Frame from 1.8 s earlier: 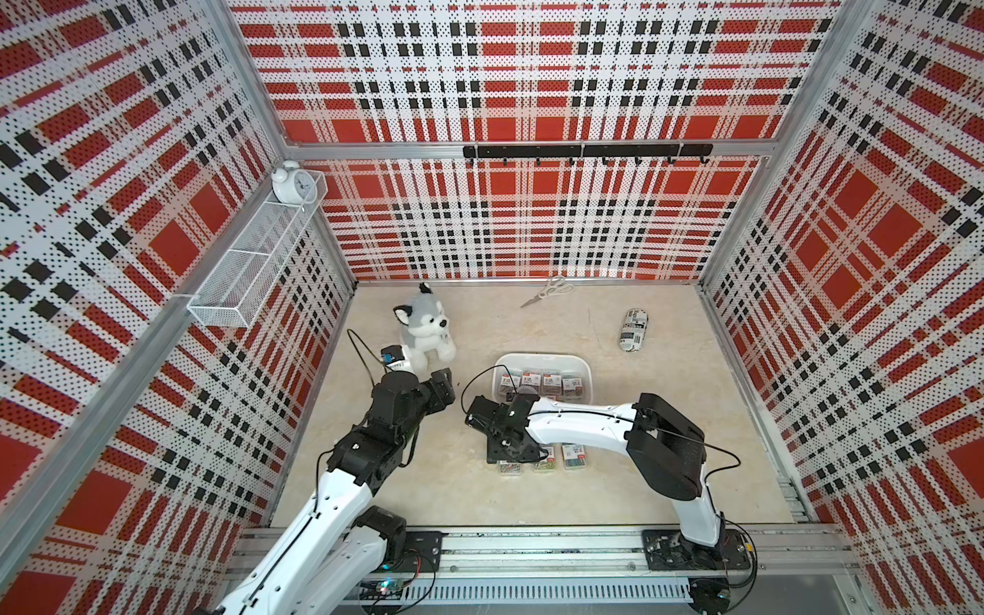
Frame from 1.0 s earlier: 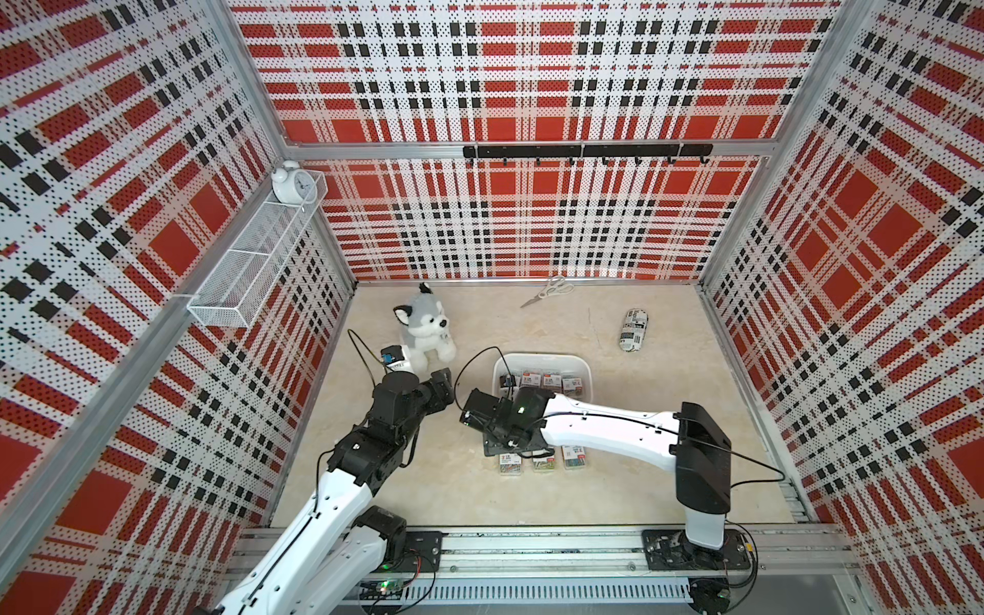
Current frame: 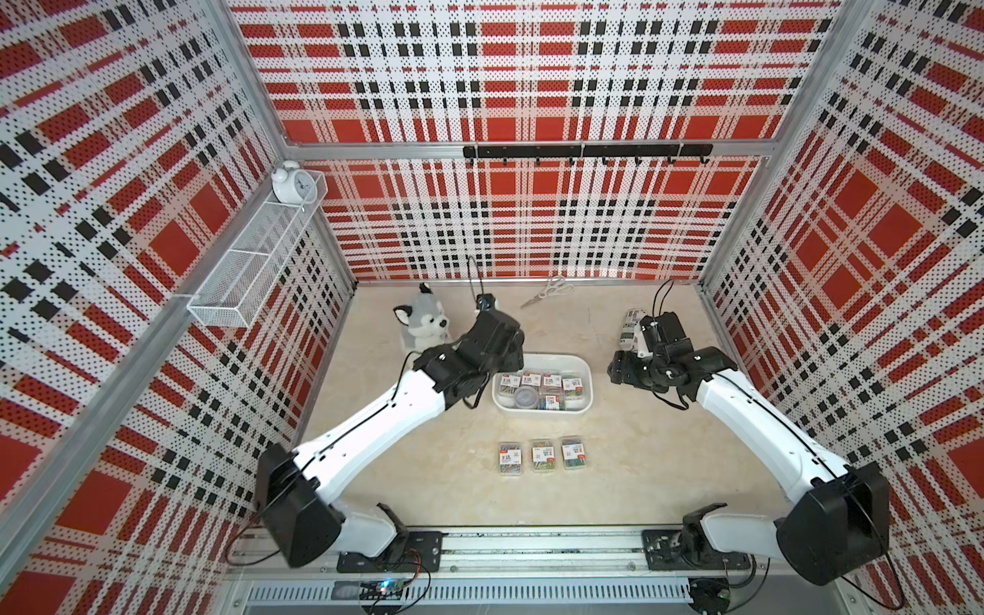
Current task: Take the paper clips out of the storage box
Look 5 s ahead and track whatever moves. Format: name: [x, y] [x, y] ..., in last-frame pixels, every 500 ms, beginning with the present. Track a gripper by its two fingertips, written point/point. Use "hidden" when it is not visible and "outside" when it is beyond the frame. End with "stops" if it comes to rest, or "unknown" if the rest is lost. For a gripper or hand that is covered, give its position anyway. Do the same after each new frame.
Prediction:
robot's left gripper: [488, 346]/[518, 345] [506, 347]/[533, 348] [509, 360]/[537, 363] [521, 331]/[548, 332] [537, 354]/[561, 354] [558, 385]/[582, 385] [566, 386]/[591, 383] [565, 391]/[589, 387] stops
robot's right gripper: [609, 370]/[637, 376] [616, 372]/[643, 379] [613, 372]/[639, 380] [611, 339]/[636, 349] [611, 346]/[636, 359] [630, 351]/[654, 366] stops

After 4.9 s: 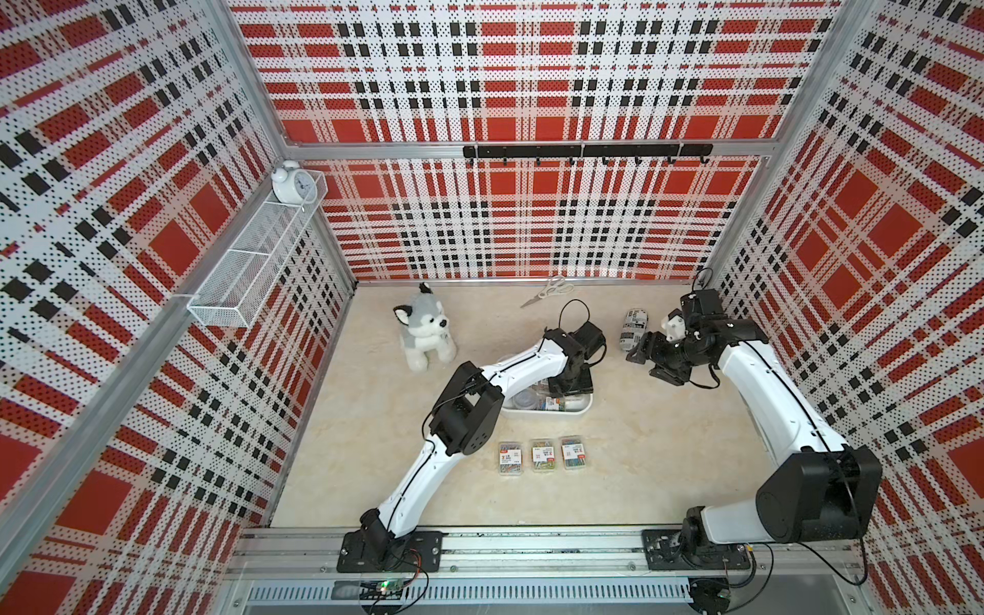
clear box of paper clips: [572, 386] [571, 384] [570, 383] [564, 374] [558, 372] [552, 377] [550, 378] [555, 369] hidden hidden hidden
robot's left gripper: [562, 394]/[584, 391] [561, 393]/[581, 390] [562, 388]/[583, 385] [555, 380]/[576, 377] [547, 377]/[568, 376] [536, 383]/[559, 384] [536, 384]/[557, 384] [540, 377]/[560, 377] [538, 349]/[560, 348] [472, 403]/[496, 400] [464, 461]/[486, 456]

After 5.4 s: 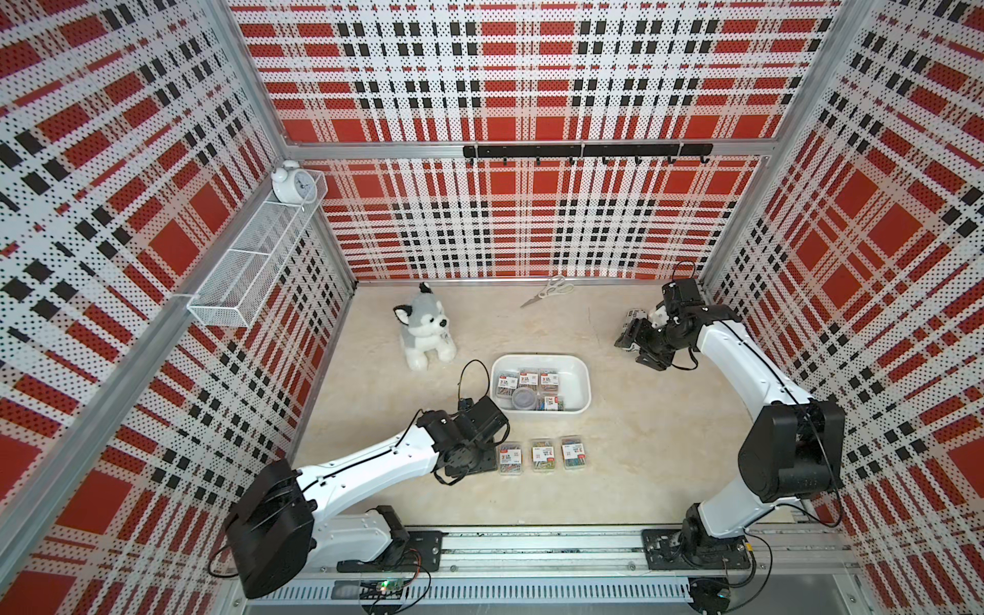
robot's left gripper: [470, 465]/[492, 460] [463, 464]/[485, 461] [460, 467]/[483, 467] [464, 469]/[488, 469] [468, 468]/[492, 468] [469, 468]/[493, 468] [468, 467]/[493, 466] [466, 466]/[492, 464] [466, 463]/[495, 462] [462, 454]/[494, 451] [454, 378]/[486, 369]

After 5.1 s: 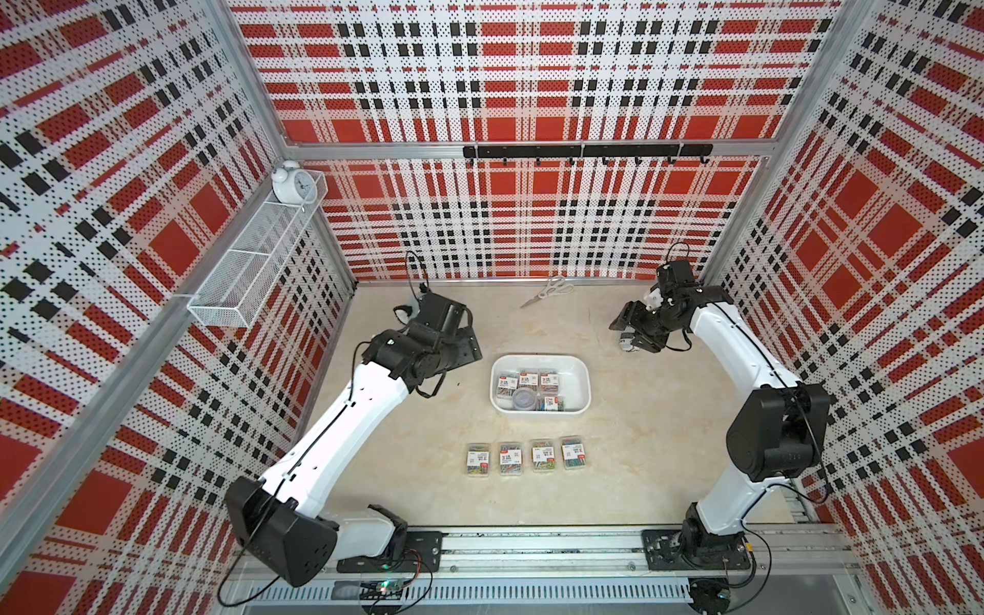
robot's left gripper: [442, 357]/[474, 345] [413, 353]/[437, 333] [411, 354]/[434, 333] [414, 361]/[436, 340] [413, 361]/[435, 340] [412, 361]/[435, 340] [412, 361]/[435, 340] [413, 362]/[436, 341] stops
robot's right gripper: [610, 327]/[630, 342] [586, 334]/[609, 346] [557, 346]/[582, 352] [540, 370]/[566, 371] [538, 375]/[562, 376] [538, 380]/[562, 381] [539, 384]/[560, 384] [541, 382]/[565, 382] [542, 387]/[565, 386] [545, 385]/[564, 384] [548, 356]/[569, 357]

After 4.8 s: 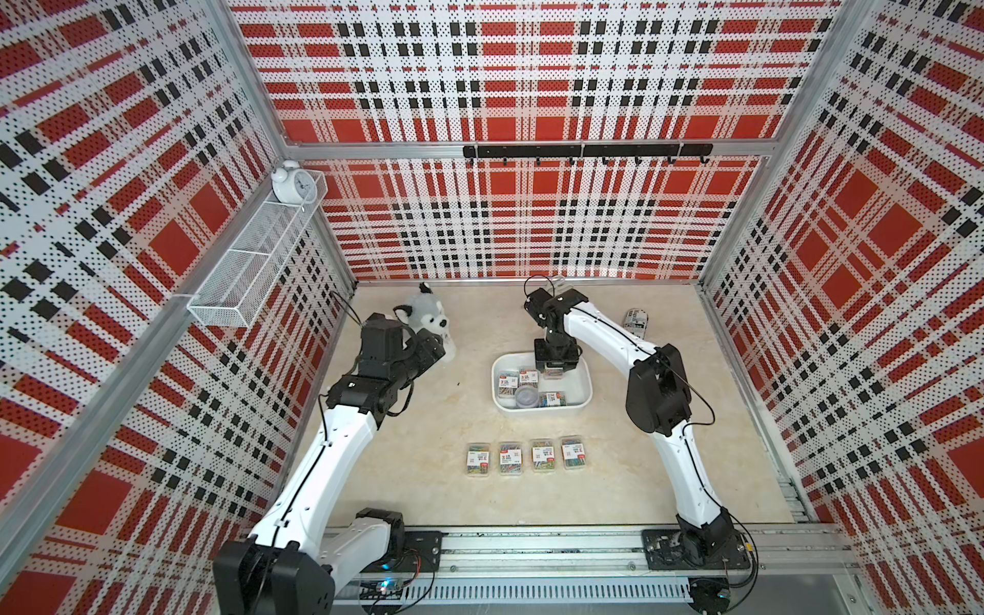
clear box of paper clips: [553, 367] hidden hidden hidden [577, 498] stops
robot's left gripper: [417, 359]/[440, 339] [424, 360]/[448, 342] [439, 361]/[464, 345] [444, 360]/[469, 345] [437, 360]/[462, 344] stops
robot's right gripper: [543, 370]/[563, 370] [555, 372]/[578, 373] [574, 480]/[600, 479] [566, 504]/[591, 505] [563, 502]/[587, 503] [566, 507]/[589, 507] [569, 503]/[592, 504] [568, 504]/[592, 504] [566, 505]/[593, 504] stops

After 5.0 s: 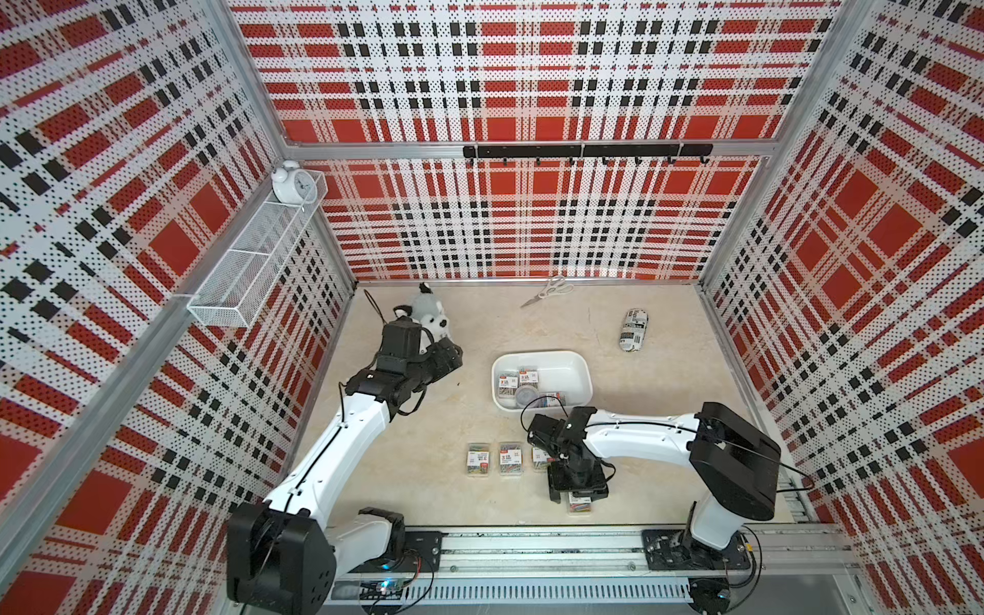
robot's left gripper: [436, 368]/[461, 351] [436, 367]/[461, 350] [434, 367]/[460, 350] [448, 354]/[473, 338] [503, 345]/[529, 335] [532, 351]/[559, 345] [519, 379]/[545, 377] stops
robot's right gripper: [560, 502]/[592, 500] [561, 500]/[598, 498] [562, 463]/[598, 463] [583, 393]/[617, 401] [606, 374]/[636, 387] [615, 377]/[644, 390] stops

